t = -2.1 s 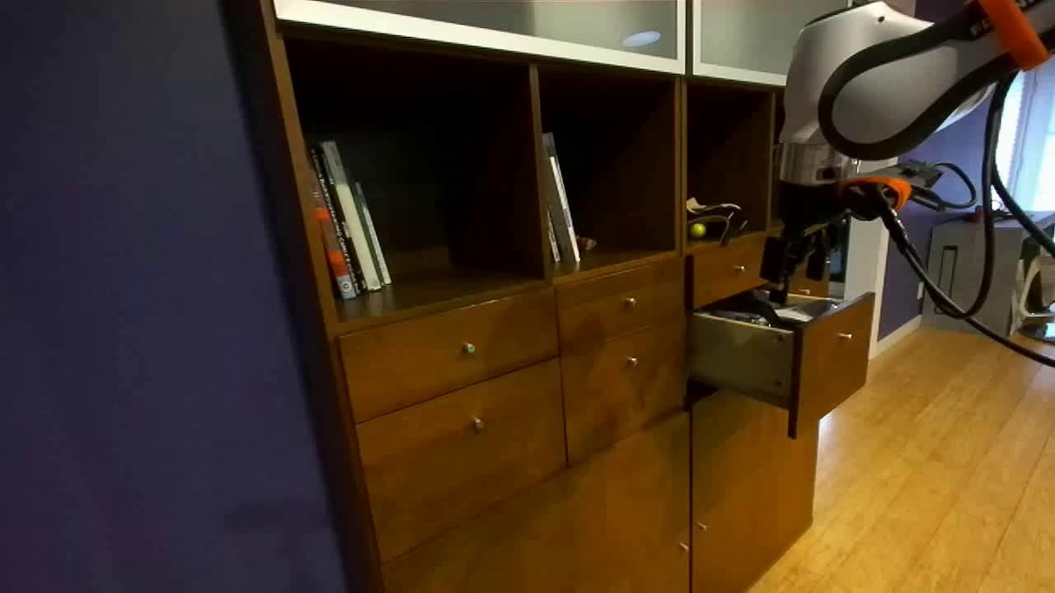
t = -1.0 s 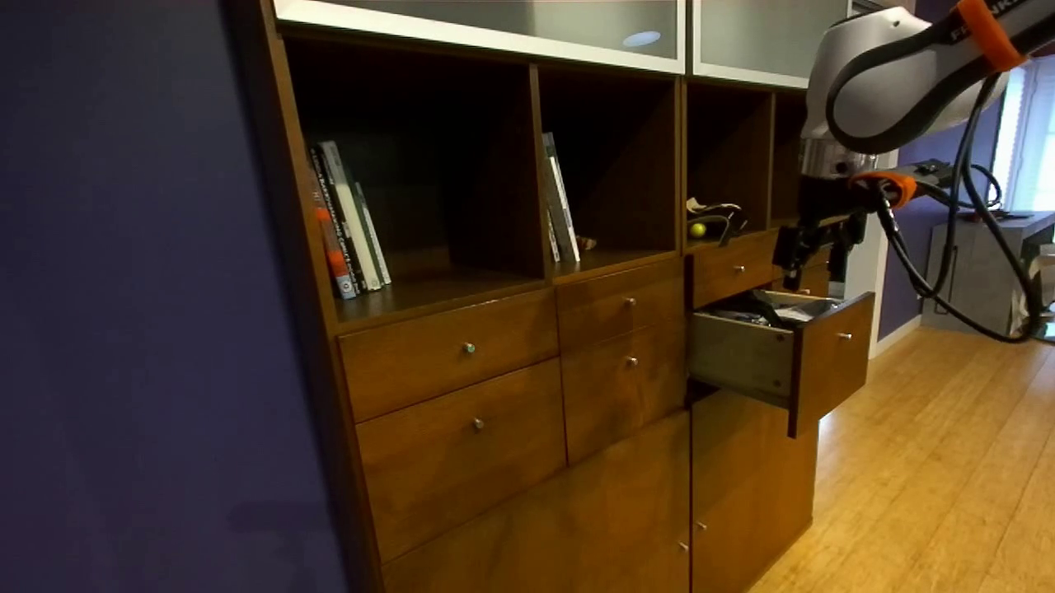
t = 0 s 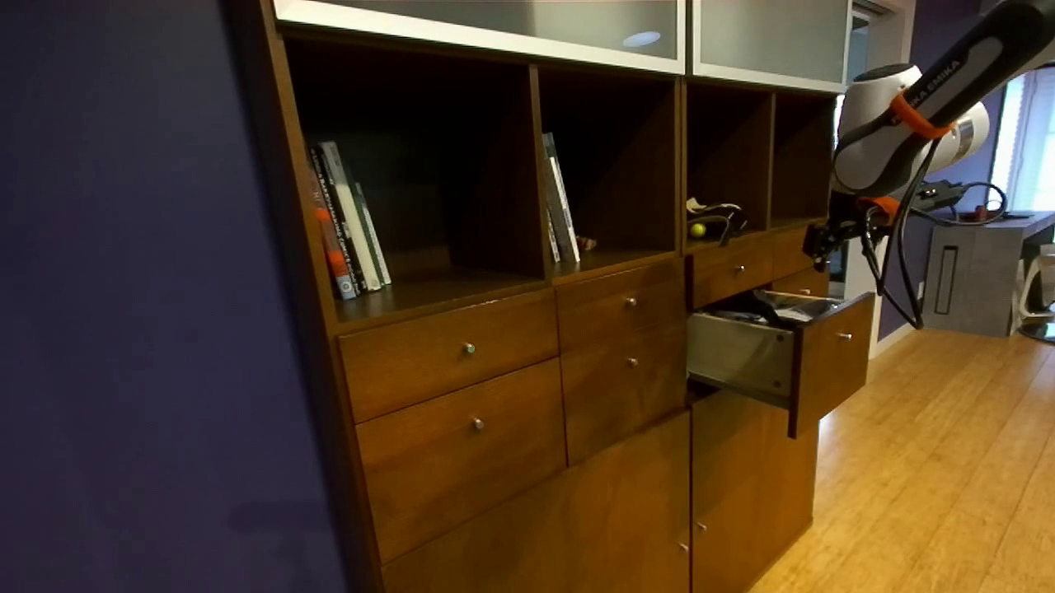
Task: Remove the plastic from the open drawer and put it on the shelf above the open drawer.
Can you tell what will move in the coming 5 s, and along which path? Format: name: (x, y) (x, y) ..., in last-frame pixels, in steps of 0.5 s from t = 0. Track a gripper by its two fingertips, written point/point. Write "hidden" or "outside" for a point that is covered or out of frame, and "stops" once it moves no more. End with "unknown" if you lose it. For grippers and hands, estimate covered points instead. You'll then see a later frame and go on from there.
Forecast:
gripper: (865, 256)/(820, 269) (857, 265)/(813, 276) (832, 281)/(790, 288) (821, 295)/(792, 299) (820, 299)/(792, 304) (824, 302)/(797, 307) (827, 304)/(803, 310) (827, 308)/(809, 313) (815, 311)/(814, 311) (811, 289)/(811, 289) (808, 254)/(807, 254)

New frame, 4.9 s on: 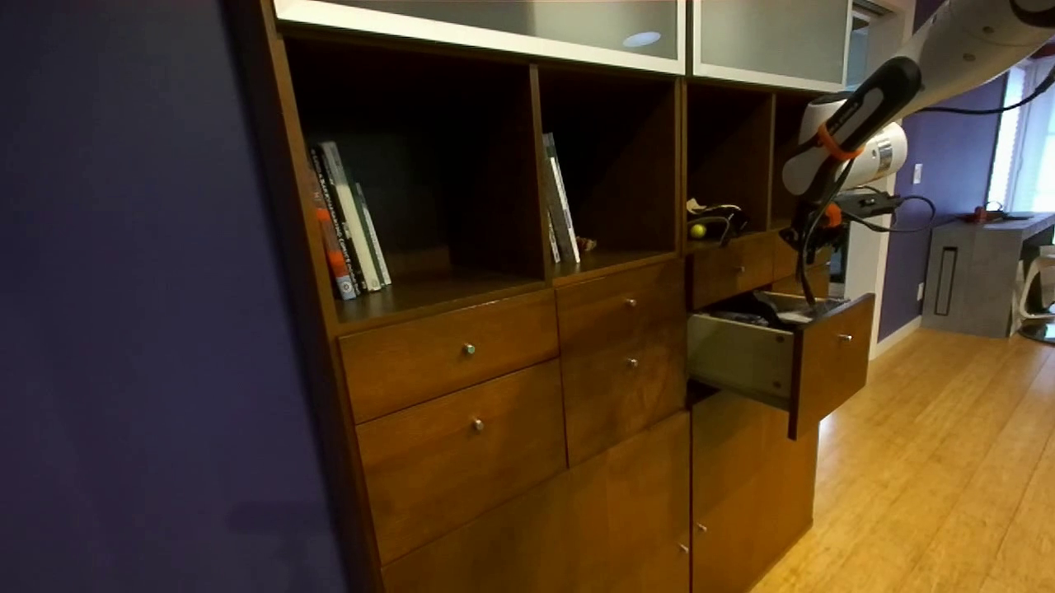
gripper: (808, 260)/(808, 260) (809, 228)/(809, 228) (825, 260)/(806, 262) (830, 277)/(791, 283) (835, 284)/(810, 288) (845, 291)/(822, 295) (846, 293)/(829, 295) (855, 294)/(838, 296) (852, 297)/(844, 297) (849, 298)/(848, 298) (842, 269)/(841, 269)

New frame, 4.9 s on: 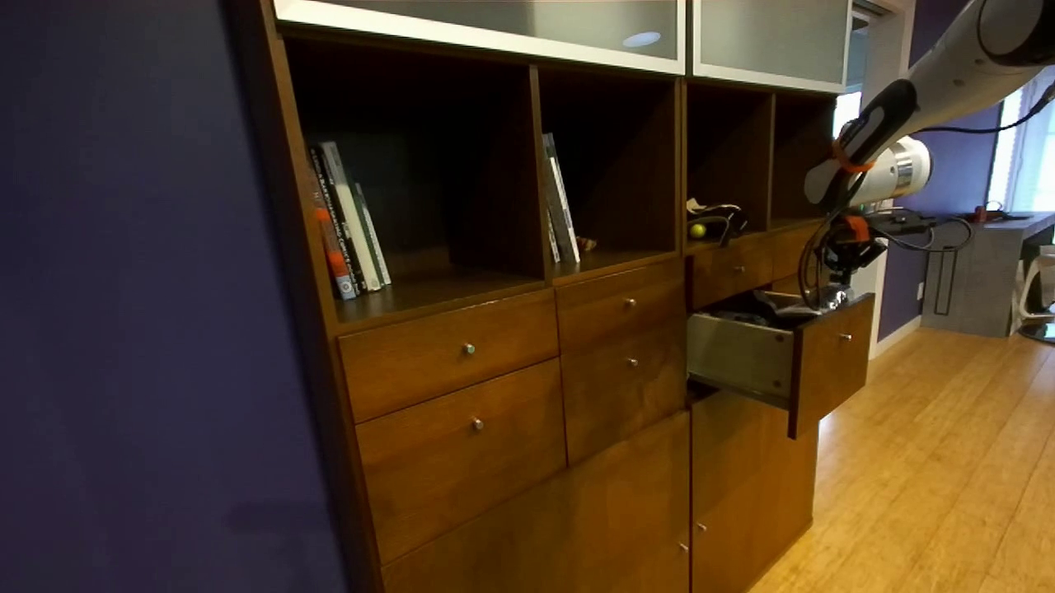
clear plastic bag: (814, 306) (809, 279) (802, 236) (766, 200) (773, 201) (758, 197) (740, 192) (721, 188) (708, 194) (702, 202) (699, 209)
gripper: (845, 282)/(845, 282) (830, 230)/(830, 230) (813, 187)/(813, 187) (783, 148)/(783, 148) (785, 149)/(785, 149) (750, 143)/(750, 143) (739, 126)/(738, 126) (735, 135)/(734, 135) (714, 144)/(713, 144) (693, 149)/(693, 149) (692, 162)/(692, 162)

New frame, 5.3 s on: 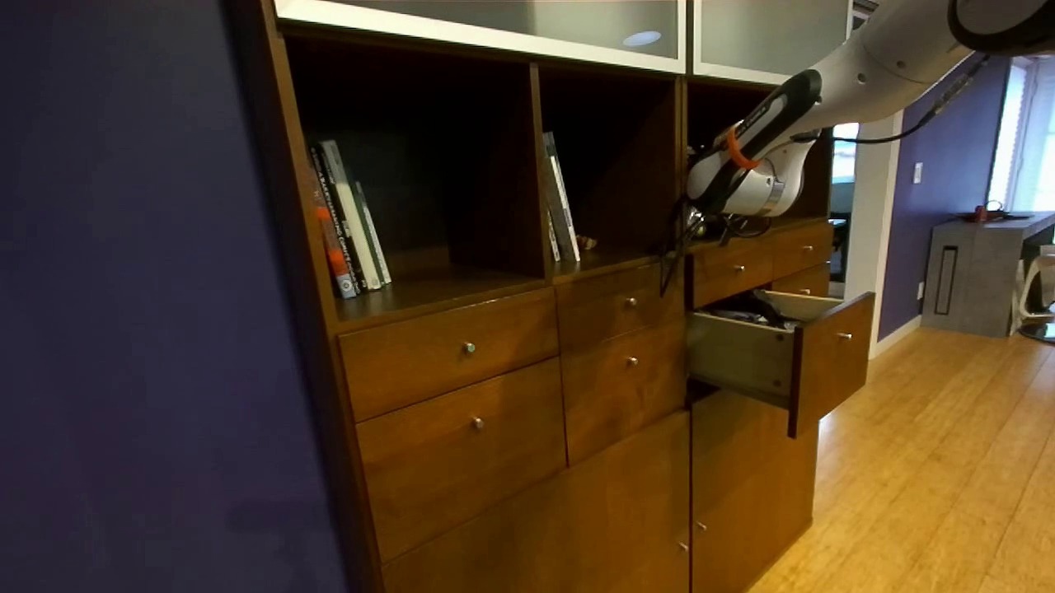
gripper: (686, 170)/(685, 170) (692, 182)/(692, 182) (691, 195)/(691, 195) (702, 198)/(702, 198) (702, 201)/(686, 201) (734, 194)/(699, 196) (758, 207)/(719, 209) (790, 191)/(750, 195) (796, 178)/(758, 179) (806, 167)/(769, 169) (817, 160)/(780, 161)

